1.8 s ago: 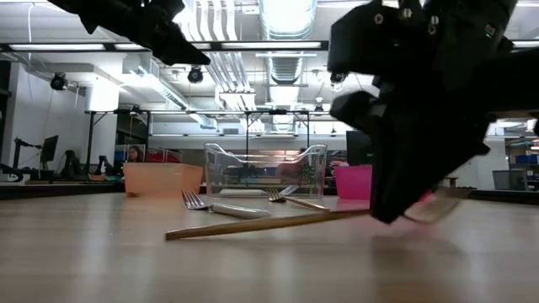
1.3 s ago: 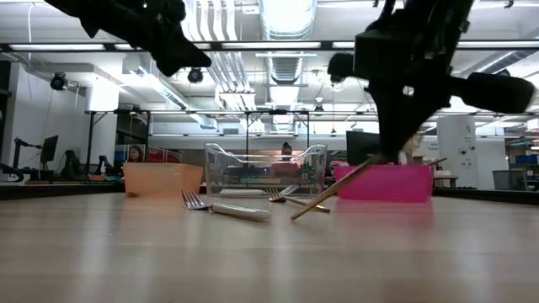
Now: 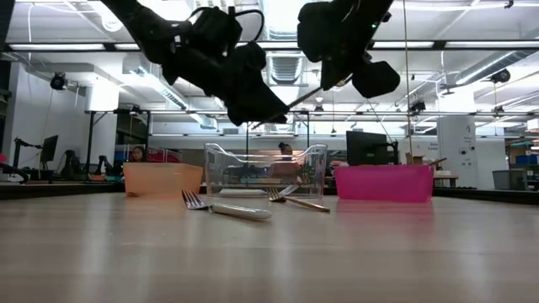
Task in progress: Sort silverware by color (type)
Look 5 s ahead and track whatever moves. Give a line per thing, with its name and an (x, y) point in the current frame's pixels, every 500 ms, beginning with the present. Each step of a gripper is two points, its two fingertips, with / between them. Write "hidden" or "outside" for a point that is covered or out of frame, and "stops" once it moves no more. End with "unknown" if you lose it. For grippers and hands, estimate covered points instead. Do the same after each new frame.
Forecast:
gold fork: (303, 99) (300, 93) (296, 87) (292, 82) (288, 77) (279, 72) (275, 50) (275, 40) (275, 49) (267, 56) (264, 55)
robot's left gripper: (286, 119)/(287, 110) (287, 121)/(288, 117) (294, 109)/(294, 109) (293, 108)/(293, 108) (293, 93)/(293, 93) (283, 89)/(283, 89) (279, 62)/(279, 62) (286, 50)/(286, 50) (283, 67)/(283, 67) (262, 76)/(262, 76) (261, 76)/(261, 76)
robot's right gripper: (326, 89)/(326, 89) (319, 88)/(319, 88) (316, 87)/(313, 79) (321, 66)/(320, 56) (300, 61)/(300, 57) (308, 30)/(309, 29) outside (329, 24)/(330, 24) (323, 44)/(323, 45) (315, 27)/(321, 38) (275, 13)/(291, 35)

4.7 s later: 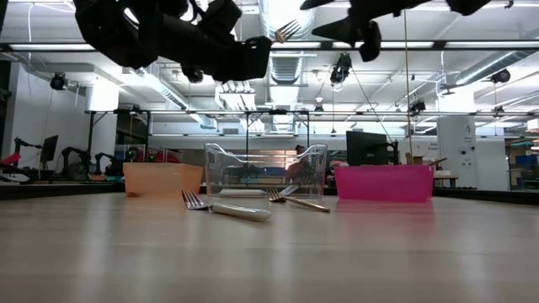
gold fork: (264, 55) (264, 56) (264, 56) (264, 56) (263, 56) (262, 57) (235, 147) (217, 201) (217, 201) (217, 191) (216, 138)
robot's left gripper: (261, 73)/(261, 73) (261, 76)/(261, 76) (261, 77)/(261, 77) (261, 77)/(261, 77) (262, 77)/(262, 77) (260, 79)/(262, 79) (256, 94)/(256, 94) (229, 146)/(229, 146) (244, 180)/(242, 180) (246, 210)/(241, 214) (242, 201)/(242, 201)
robot's right gripper: (301, 11)/(311, 32) (261, 15)/(277, 36) (254, 28)/(269, 42) (262, 39)/(268, 43) (261, 40)/(261, 40) (260, 41)/(260, 41) (267, 41)/(267, 41) (299, 58)/(299, 58) (302, 66)/(302, 66) (305, 72)/(305, 72) (305, 74)/(305, 74)

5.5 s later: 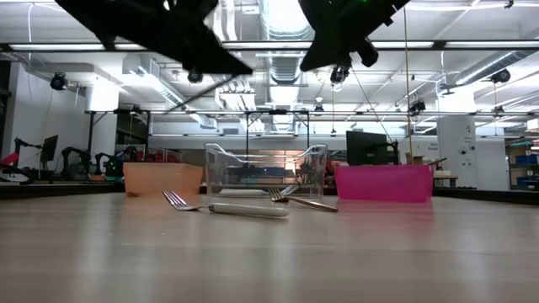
gold fork: (215, 86) (210, 66) (222, 48) (232, 36) (237, 29) (239, 30) (245, 31) (271, 38) (307, 43) (303, 34) (305, 31)
robot's left gripper: (252, 76)/(252, 76) (230, 60)/(230, 60) (242, 37)/(242, 37) outside outside outside outside (261, 7)/outside (257, 7)/outside outside outside
robot's right gripper: (303, 70)/(303, 70) (274, 43)/(274, 43) (266, 44)/(270, 47) (235, 26)/(244, 39) (230, 14)/(240, 26) (235, 21)/(236, 22) (237, 26)/(238, 26) (258, 47)/(259, 48) (305, 50)/(304, 51) (298, 34)/(298, 35) (300, 32)/(300, 33)

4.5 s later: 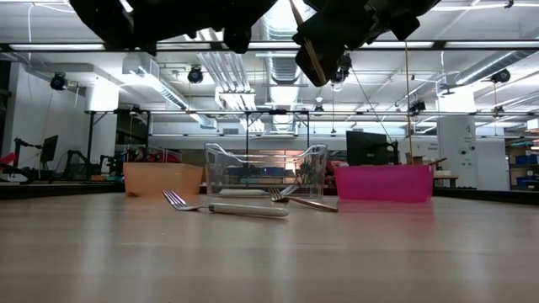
gold fork: (303, 34) (305, 31) (292, 41) (255, 73) (255, 75) (254, 77) (268, 81) (291, 86) (352, 103) (387, 119) (399, 135)
robot's left gripper: outside outside outside (249, 43)/(250, 43) (251, 46)/(251, 46) (252, 43)/(252, 43) (252, 43)/(252, 43) (241, 28)/(246, 25) (213, 11)/(218, 9) (201, 24)/(207, 24) (201, 25)/(207, 24)
robot's right gripper: (298, 34)/(298, 35) (300, 32)/(300, 33) (297, 35)/(291, 48) (282, 66)/(287, 76) (250, 66)/(260, 70) (241, 68)/(250, 72) (246, 69)/(246, 69) (267, 85)/(267, 85) (327, 112)/(327, 112) (357, 130)/(357, 130) (395, 152)/(395, 152)

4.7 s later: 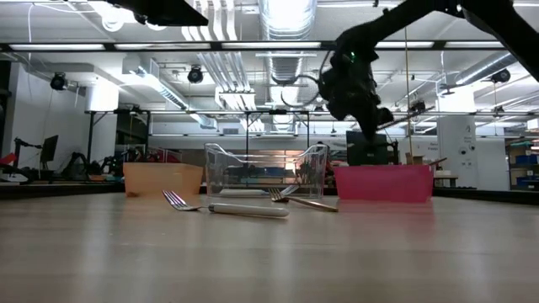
gold fork: (392, 124) (403, 142) (407, 158) (400, 169) stops
robot's left gripper: (201, 24)/(207, 23) (201, 26)/(206, 26) (201, 27)/(206, 27) (201, 28)/(206, 28) (200, 33)/(205, 34) (191, 73)/(196, 73) (207, 81)/(207, 73) (198, 127)/(195, 117) (175, 178)/(174, 170) (184, 209)/(189, 206) (188, 212)/(194, 210)
robot's right gripper: (369, 137)/(370, 137) (400, 159)/(400, 159) (388, 169)/(388, 169) (381, 169)/(384, 170) (374, 155)/(377, 156) (332, 103)/(334, 105) (312, 83)/(313, 87) (311, 95)/(310, 99) (278, 105)/(277, 107) (268, 159)/(267, 160) (265, 203)/(264, 202)

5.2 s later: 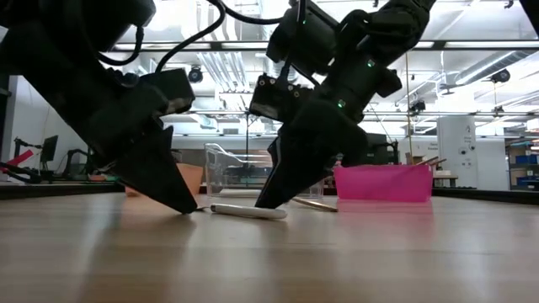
silver fork with white handle: (227, 209) (230, 209) (226, 210) (224, 210) (224, 210) (224, 210) (224, 210) (224, 210) (209, 209) (194, 209) (186, 209)
robot's left gripper: (188, 211)/(193, 211) (180, 211)/(184, 215) (158, 189)/(160, 193) (185, 151)/(198, 137) (224, 159)/(243, 138) (232, 151)/(255, 138) (219, 161)/(243, 150) (214, 203)/(244, 195) (198, 214)/(226, 212) (194, 217)/(201, 217) (179, 188)/(181, 189)
robot's right gripper: (261, 217)/(260, 216) (257, 218)/(256, 217) (251, 214)/(250, 213) (265, 147)/(263, 146) (333, 152)/(330, 152) (340, 146)/(337, 145) (346, 150)/(343, 149) stops

